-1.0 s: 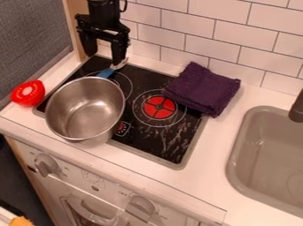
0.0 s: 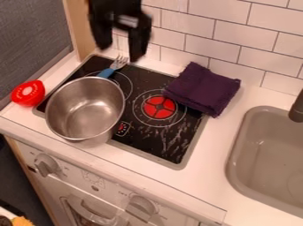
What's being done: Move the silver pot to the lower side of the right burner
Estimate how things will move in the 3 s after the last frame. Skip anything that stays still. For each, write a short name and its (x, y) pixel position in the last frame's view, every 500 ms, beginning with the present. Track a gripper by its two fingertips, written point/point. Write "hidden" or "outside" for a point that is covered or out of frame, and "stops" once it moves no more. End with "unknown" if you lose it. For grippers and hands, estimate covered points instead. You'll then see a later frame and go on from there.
silver pot: (85, 111) (81, 109) (77, 108) (73, 106) (95, 108) (136, 113) (159, 122)
black robot gripper: (104, 48)/(134, 61) (101, 73)/(123, 83) (98, 98)/(113, 106) (95, 122)/(102, 129) (119, 127)/(123, 132) (160, 137)/(164, 142) (181, 150)/(185, 156)

